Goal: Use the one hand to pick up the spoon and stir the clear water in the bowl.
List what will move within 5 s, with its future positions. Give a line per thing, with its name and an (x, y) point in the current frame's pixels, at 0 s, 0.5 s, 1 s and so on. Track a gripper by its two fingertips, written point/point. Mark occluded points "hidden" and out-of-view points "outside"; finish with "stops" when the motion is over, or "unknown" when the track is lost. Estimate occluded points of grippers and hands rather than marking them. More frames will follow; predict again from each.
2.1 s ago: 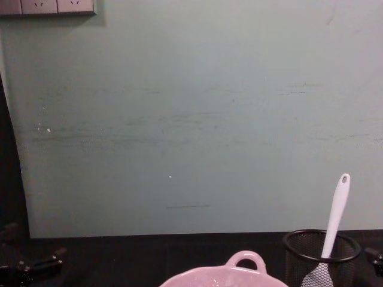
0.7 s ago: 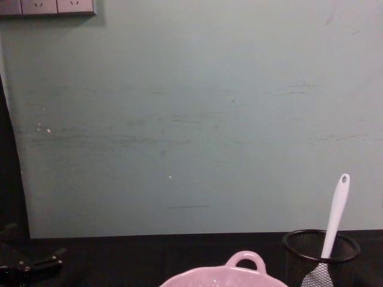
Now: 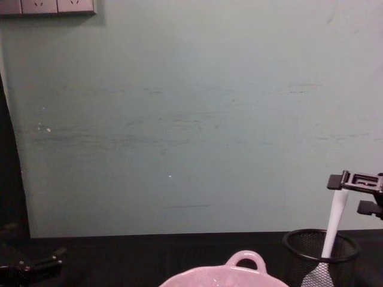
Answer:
white silicone spatula: (329, 244) (329, 244) (329, 244) (329, 244) (327, 242) (309, 183) (292, 123) (238, 185) (229, 249) (209, 257) (211, 250)
robot's right gripper: (332, 182)/(362, 205) (321, 183)/(350, 205) (322, 183)/(349, 203) (329, 188)/(342, 198) (336, 192)/(340, 195) (339, 141)/(344, 142) (308, 46)/(312, 46) (231, 119)/(235, 117) (235, 191)/(239, 188) (194, 201)/(198, 199) (208, 183)/(213, 180)

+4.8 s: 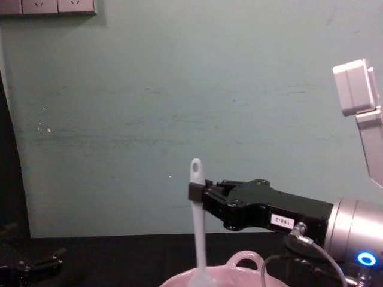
white silicone spatula: (200, 247) (227, 255) (227, 247) (208, 229) (227, 242) (215, 245) (225, 240) (250, 237) (223, 242) (216, 245) (217, 256)
robot's right gripper: (193, 189)/(198, 187) (231, 184)/(235, 181) (209, 196)/(213, 194) (203, 174)/(208, 172) (239, 171)/(243, 169) (208, 185)/(212, 183) (220, 172)/(225, 171) (250, 181)/(254, 179) (202, 193)/(206, 191) (218, 183)/(224, 182) (243, 185)/(248, 183)

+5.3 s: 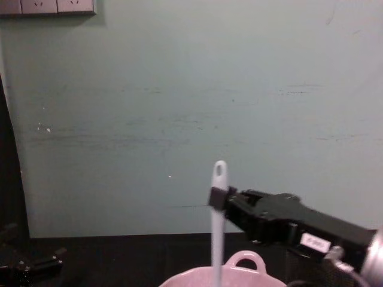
white silicone spatula: (217, 262) (206, 244) (231, 240) (199, 254) (216, 242) (225, 246) (206, 250) (207, 234) (204, 236) (201, 239) (231, 236)
robot's right gripper: (215, 194)/(220, 192) (199, 182)/(205, 179) (228, 185)/(233, 183) (185, 191)/(190, 189) (207, 180)/(212, 179) (225, 190)/(230, 189) (181, 193)/(186, 191) (220, 171)/(225, 169) (212, 193)/(217, 191) (182, 182)/(187, 179) (223, 177)/(228, 175)

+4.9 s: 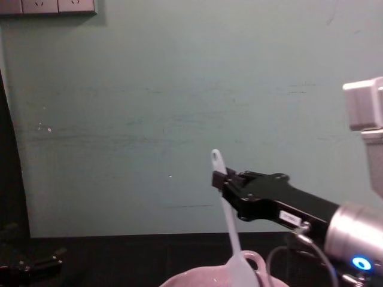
white silicone spatula: (233, 231) (226, 253) (189, 248) (226, 231) (213, 250) (187, 244) (227, 231) (216, 258) (224, 249) (231, 241) (240, 229)
robot's right gripper: (218, 177)/(223, 174) (210, 190)/(215, 187) (178, 185)/(183, 183) (220, 168)/(225, 167) (208, 187)/(213, 185) (178, 182)/(184, 180) (216, 174)/(221, 172) (202, 193)/(208, 191) (181, 183)/(186, 181) (218, 171)/(224, 168) (231, 179)/(236, 179)

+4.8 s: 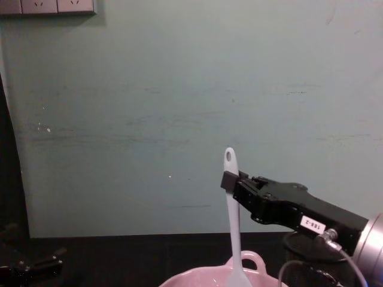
white silicone spatula: (235, 240) (248, 212) (294, 152) (320, 170) (325, 202) (322, 229) (320, 239) stops
robot's right gripper: (226, 178)/(232, 177) (249, 146)/(254, 147) (308, 89)/(312, 92) (337, 110)/(340, 113) (335, 147)/(338, 150) (328, 172)/(331, 174) (324, 182)/(328, 184) (320, 179)/(329, 185) (313, 175)/(334, 188) (313, 185)/(345, 186) (347, 199)/outside

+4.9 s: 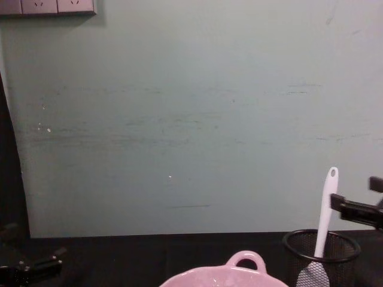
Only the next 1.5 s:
robot's right gripper: (335, 201)/(374, 182) outside outside outside

